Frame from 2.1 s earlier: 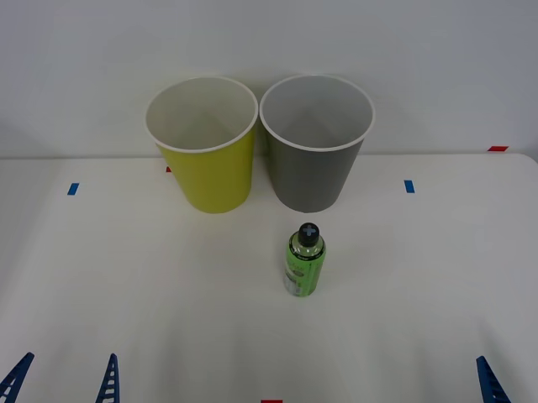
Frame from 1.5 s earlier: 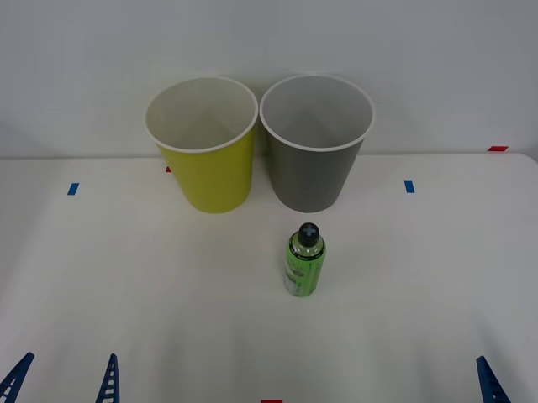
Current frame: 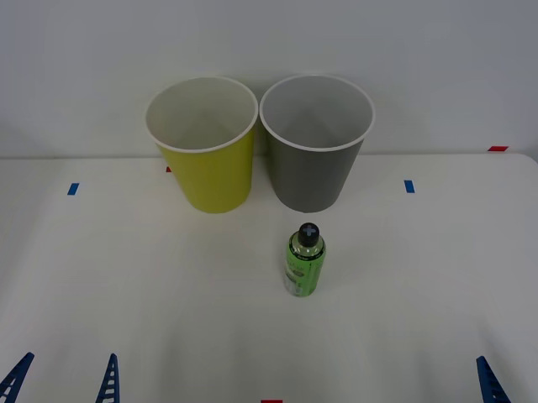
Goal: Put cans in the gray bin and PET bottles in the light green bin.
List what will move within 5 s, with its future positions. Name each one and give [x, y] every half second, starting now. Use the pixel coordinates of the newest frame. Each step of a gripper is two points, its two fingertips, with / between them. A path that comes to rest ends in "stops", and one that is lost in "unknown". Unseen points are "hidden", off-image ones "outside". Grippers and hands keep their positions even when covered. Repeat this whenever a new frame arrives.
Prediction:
robot's right gripper: [485, 361]/outside [485, 361]/outside [483, 363]/outside [469, 363]/outside [413, 354]/[478, 337] [350, 341]/[406, 313] [314, 313]/[368, 284] [296, 287]/[349, 261] [280, 261]/[331, 237] [275, 256]/[326, 233] [296, 245]/[307, 240]

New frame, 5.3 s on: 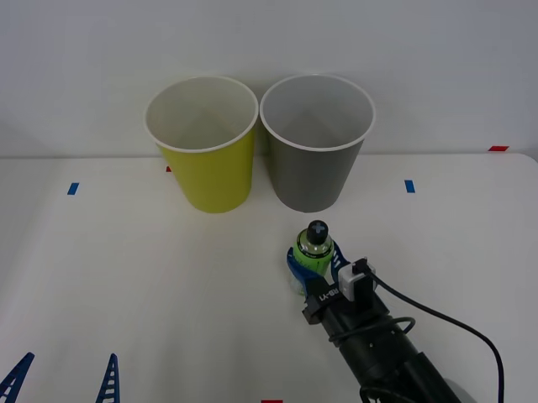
green PET bottle with black cap: [311, 259] [319, 240] [326, 222] [334, 203] [340, 171] [337, 135] [326, 97] [306, 65] [261, 42] [218, 24] [193, 19]
robot's right gripper: [300, 243]/[307, 240] [309, 230]/[316, 227] [318, 210]/[325, 207] [321, 185]/[328, 182] [326, 150]/[334, 147] [324, 113]/[333, 112] [315, 79]/[324, 78] [291, 40]/[302, 39] [240, 8]/[250, 7] outside outside

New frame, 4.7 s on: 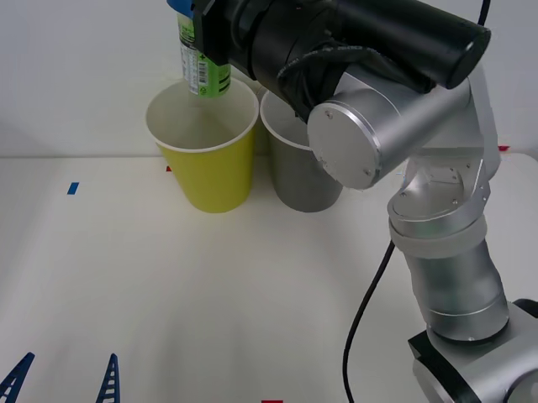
green PET bottle with black cap: [204, 18] [187, 19] [184, 19] [183, 18] [183, 31] [196, 120] [213, 162] stops
robot's right gripper: outside outside outside outside outside outside outside outside outside [301, 37]/[384, 12] [420, 114]/[500, 101]

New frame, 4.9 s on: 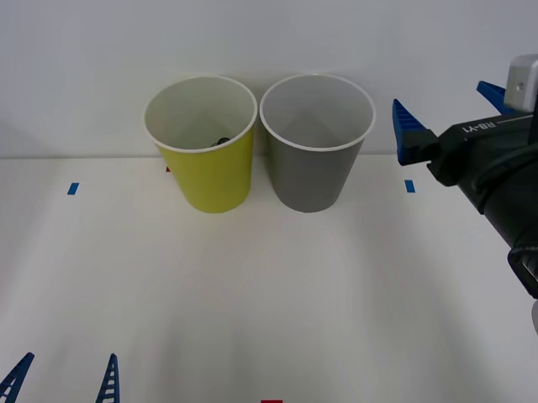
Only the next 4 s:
robot's right gripper: [397, 101]/[476, 83] [455, 140]/outside [465, 144]/outside [457, 211]/[531, 205] [472, 296]/outside [477, 355]/outside [477, 369]/outside stops

